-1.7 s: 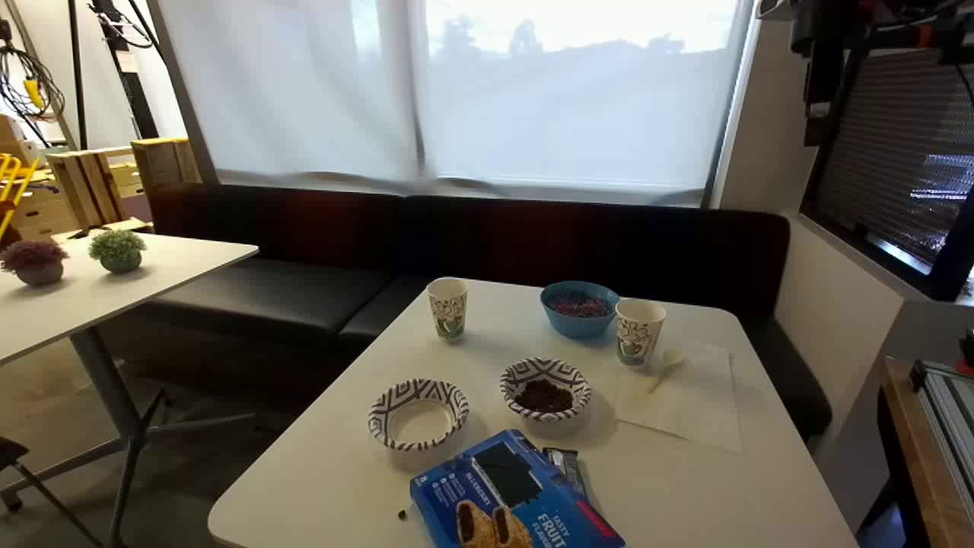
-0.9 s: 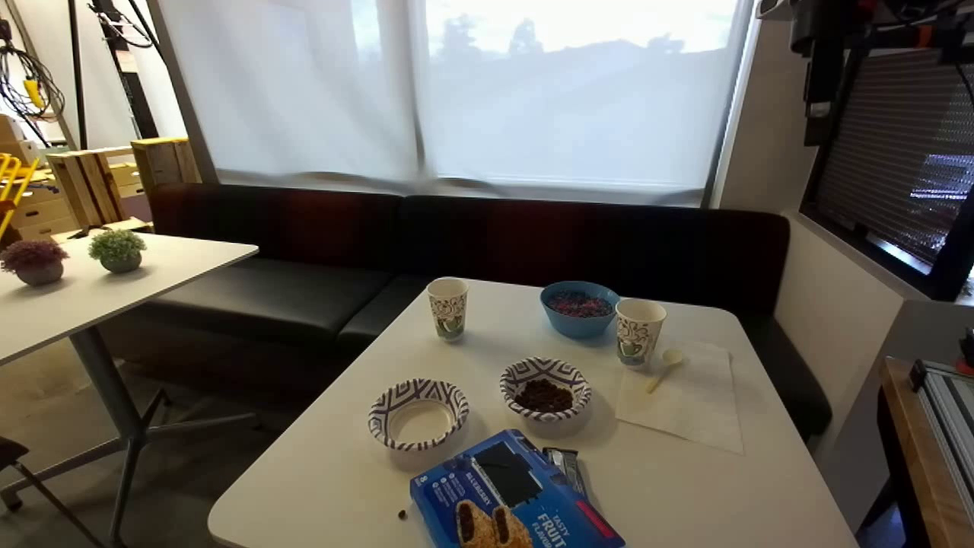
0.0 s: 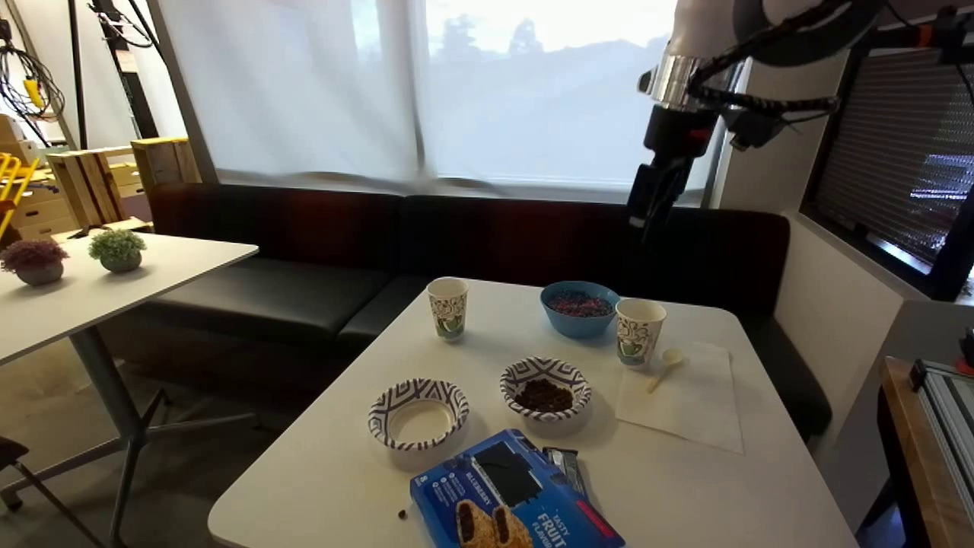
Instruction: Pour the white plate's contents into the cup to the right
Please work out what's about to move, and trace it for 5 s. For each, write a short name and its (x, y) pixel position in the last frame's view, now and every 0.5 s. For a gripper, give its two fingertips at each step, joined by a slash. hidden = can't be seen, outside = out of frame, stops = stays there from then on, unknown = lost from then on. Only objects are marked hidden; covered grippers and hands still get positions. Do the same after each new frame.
white patterned paper bowl: (545, 394) (545, 394) (545, 394) (545, 394) (545, 394) (545, 394) (545, 394) (544, 396) (540, 400) (551, 396) (584, 375)
dark brown food pieces: (542, 397) (542, 397) (542, 397) (542, 397) (542, 397) (542, 397) (542, 397) (541, 398) (540, 402) (547, 397) (563, 393)
gripper: (655, 225)/(634, 243) (611, 292)/(587, 318) (567, 333)/(536, 363) (548, 362)/(509, 391) (546, 362)/(506, 390) (549, 371)/(513, 404) (537, 377)/(503, 411) (525, 393)/(497, 425) (517, 413)/(508, 423) (518, 407)/(515, 410) (549, 389)/(547, 392)

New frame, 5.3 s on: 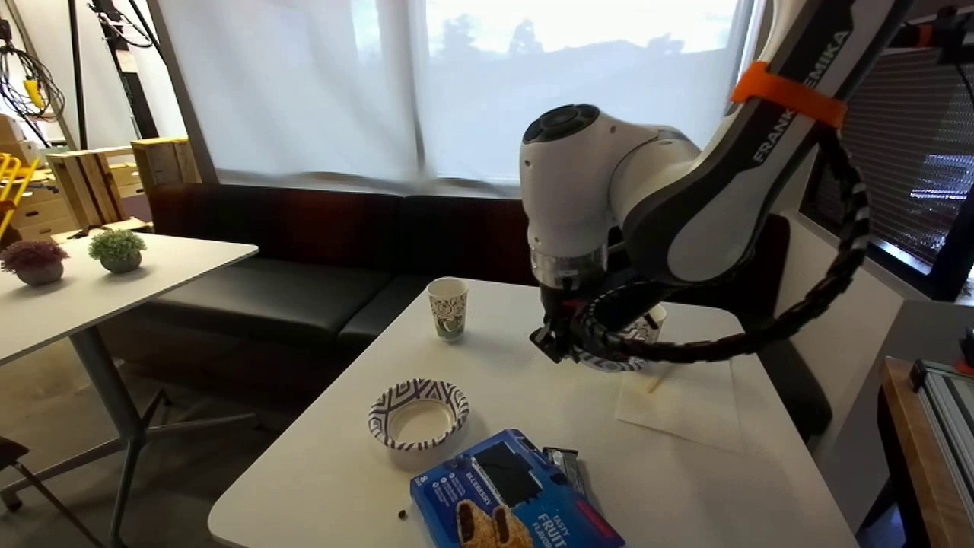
white patterned paper bowl: (613, 349) (622, 334) (630, 322) (629, 329) (617, 321) (602, 309) (587, 297) (610, 299) (636, 291) (658, 272) (659, 267)
gripper: (575, 357)/(572, 359) (609, 319)/(607, 321) (613, 335)/(612, 337) (614, 345)/(613, 347) (601, 326)/(600, 328) (586, 301)/(584, 302) (573, 308)/(572, 310) (602, 311)/(601, 312) (628, 302)/(628, 303) (656, 282)/(656, 283) (658, 275)/(659, 276)

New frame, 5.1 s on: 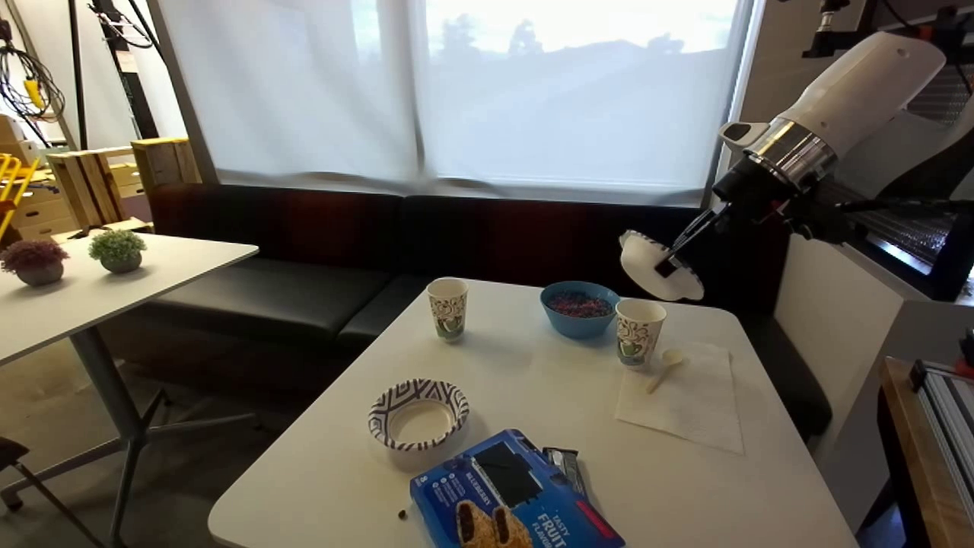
white patterned paper bowl: (659, 266) (655, 263) (653, 261) (647, 264) (641, 268) (638, 271) stops
gripper: (658, 275)/(658, 276) (653, 270)/(653, 270) (653, 265)/(654, 265) (647, 266)/(648, 266) (642, 270)/(642, 270) (641, 272)/(641, 272) (638, 274)/(638, 274) (632, 274)/(633, 274) (639, 277)/(640, 277) stops

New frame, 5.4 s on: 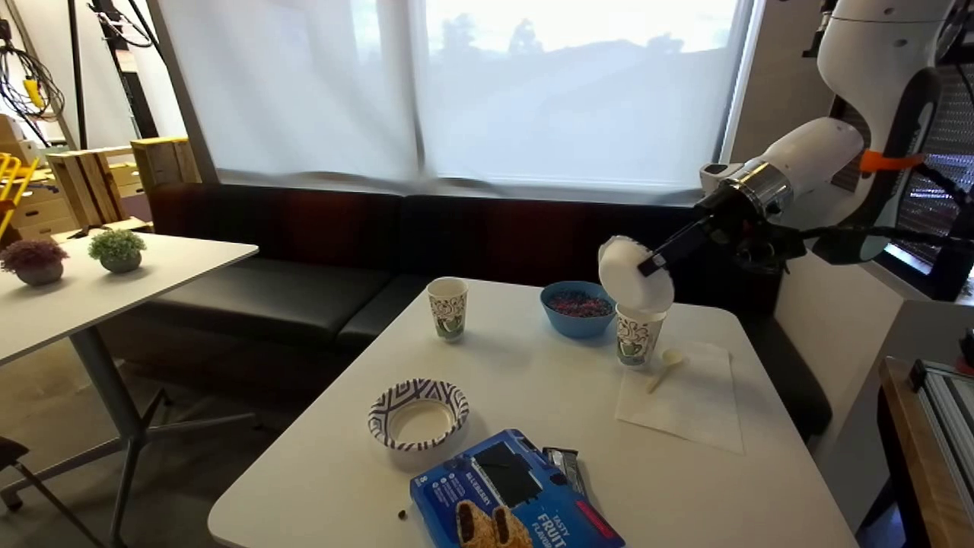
gripper: (640, 276)/(641, 275) (641, 279)/(642, 279) (639, 279)/(640, 279) (643, 275)/(644, 275) (657, 277)/(658, 277) (659, 278)/(660, 278) (662, 276)/(664, 276) (666, 274)/(668, 274) (664, 275)/(666, 275) stops

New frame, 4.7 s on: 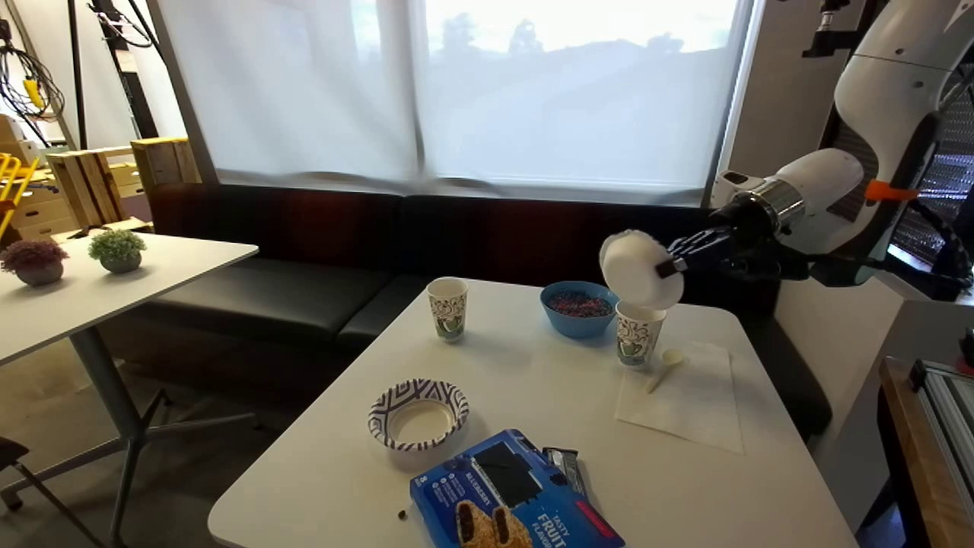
white patterned paper bowl: (641, 269) (639, 268) (640, 264) (641, 259) (643, 255) (644, 253) (645, 253) (650, 251) (653, 245) (653, 241) (638, 254)
gripper: (658, 277)/(660, 277) (658, 276)/(660, 276) (659, 275)/(662, 275) (660, 272)/(662, 272) (664, 262)/(667, 262) (665, 259)/(667, 259) (666, 257)/(669, 257) (673, 256)/(675, 256) (676, 249)/(679, 249) (677, 244)/(679, 244) (663, 255)/(665, 255)

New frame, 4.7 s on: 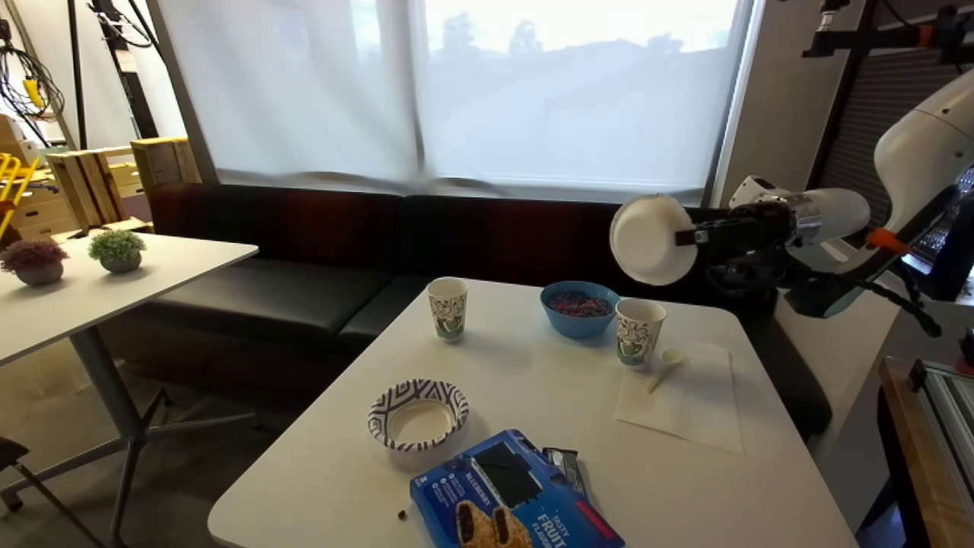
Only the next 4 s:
white patterned paper bowl: (653, 241) (629, 260) (594, 283) (591, 309) (588, 334) (582, 357) (559, 368) (539, 379) (542, 385)
gripper: (676, 244)/(679, 244) (648, 265)/(650, 265) (607, 293)/(609, 293) (600, 327)/(602, 328) (602, 365)/(603, 367) (602, 377)/(604, 380) (577, 373)/(579, 376) (560, 396)/(565, 402) (571, 394)/(607, 425)

